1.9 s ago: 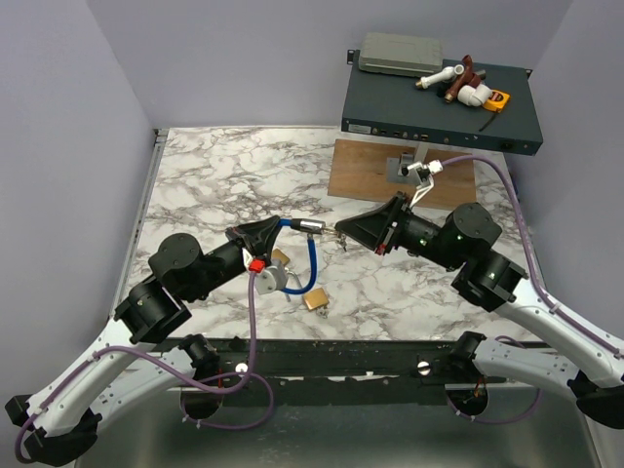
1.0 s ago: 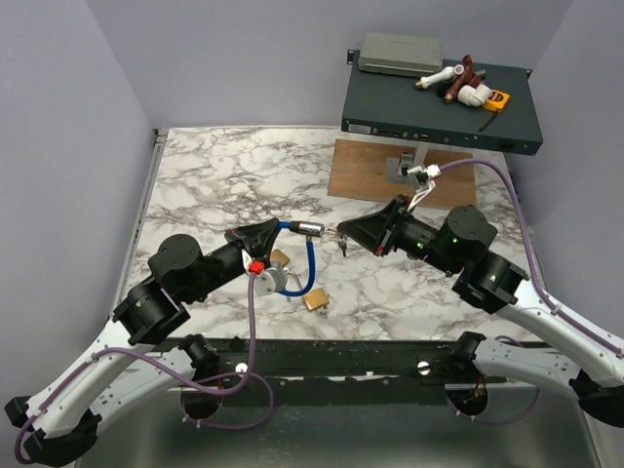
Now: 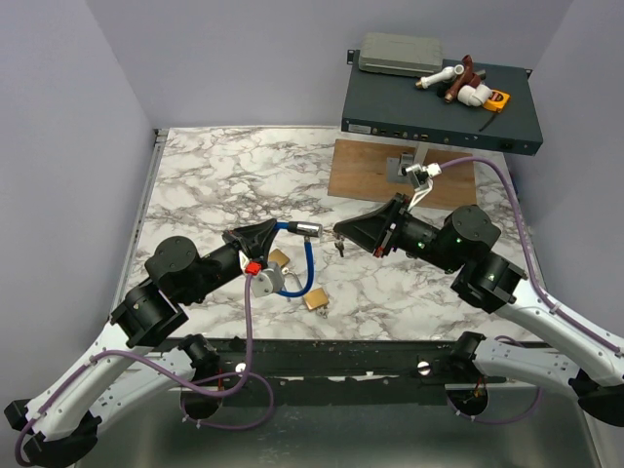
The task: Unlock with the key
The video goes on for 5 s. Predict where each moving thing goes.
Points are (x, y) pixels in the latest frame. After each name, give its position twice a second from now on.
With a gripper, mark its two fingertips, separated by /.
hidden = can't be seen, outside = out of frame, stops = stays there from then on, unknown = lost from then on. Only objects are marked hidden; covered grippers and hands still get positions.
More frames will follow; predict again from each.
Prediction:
blue cable lock: (294, 257) (293, 257) (293, 258) (291, 259) (291, 258) (289, 265) (291, 256) (293, 258) (304, 266) (300, 272) (296, 278)
small keys on ring: (337, 240) (335, 238) (335, 238) (331, 238) (324, 239) (331, 231) (333, 218) (333, 218) (328, 229) (328, 239) (329, 249)
robot's left gripper: (278, 223)/(279, 225) (278, 223)/(279, 225) (278, 223)/(279, 226) (278, 224)/(279, 226) (278, 225)/(279, 227) (280, 229)/(281, 231) (284, 220)/(285, 222) (285, 221)/(289, 228) (286, 218)/(300, 253) (301, 252)/(301, 255) (297, 258)/(298, 261)
robot's right gripper: (335, 225)/(335, 225) (333, 224)/(333, 224) (333, 224)/(333, 224) (327, 226)/(327, 226) (315, 227)/(320, 223) (352, 229)/(360, 221) (319, 264)/(328, 257) (317, 257)/(317, 257) (322, 275)/(322, 274) (324, 277)/(324, 276) (334, 264)/(337, 251)

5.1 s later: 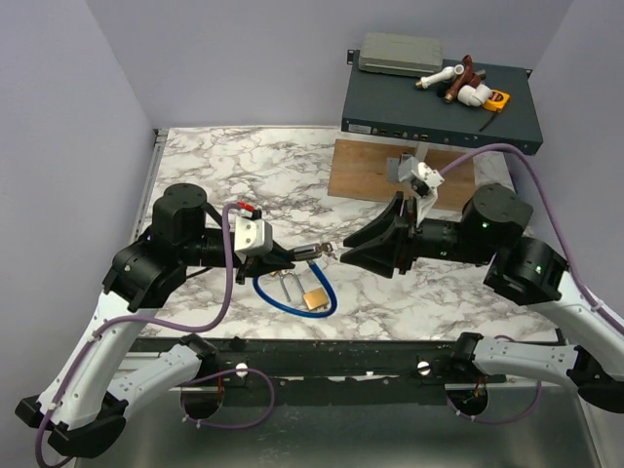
blue cable lock: (295, 279) (292, 281) (290, 283) (301, 269) (314, 252) (311, 240) (300, 239) (301, 251) (296, 259) (288, 265) (281, 271)
small keys on ring: (329, 251) (324, 254) (322, 255) (322, 250) (323, 243) (324, 240) (330, 246) hidden hidden hidden (351, 342)
robot's left gripper: (296, 260)/(296, 263) (294, 263)/(294, 266) (292, 264)/(293, 267) (291, 265)/(292, 269) (288, 234)/(288, 237) (294, 212)/(294, 215) (293, 222)/(294, 226) (302, 263)/(299, 280) (305, 257)/(308, 291) (299, 263)/(305, 292) (187, 211)/(219, 217)
robot's right gripper: (340, 256)/(342, 243) (323, 251)/(326, 242) (322, 249)/(322, 249) (312, 247)/(312, 247) (320, 240)/(320, 240) (322, 227)/(324, 227) (351, 212)/(376, 216) (377, 234)/(405, 245) (368, 233)/(401, 242) (383, 210)/(415, 221) (422, 209)/(453, 222)

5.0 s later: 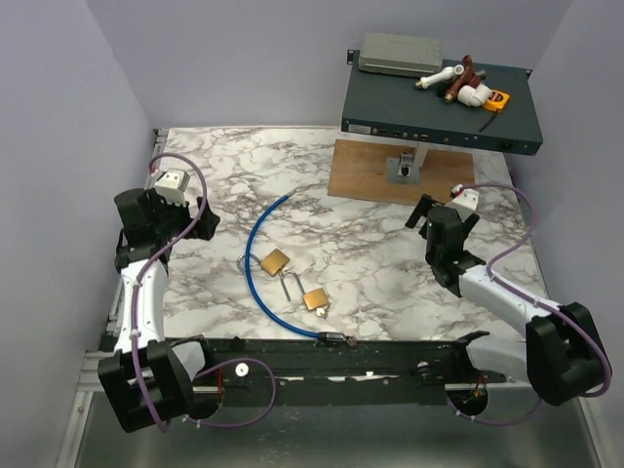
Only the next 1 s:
robot's left gripper: (188, 209)/(219, 216) (197, 214)/(226, 217) (206, 210)/(239, 217)
robot's right gripper: (420, 209)/(451, 222) (431, 202)/(462, 214) (425, 214)/(457, 222)

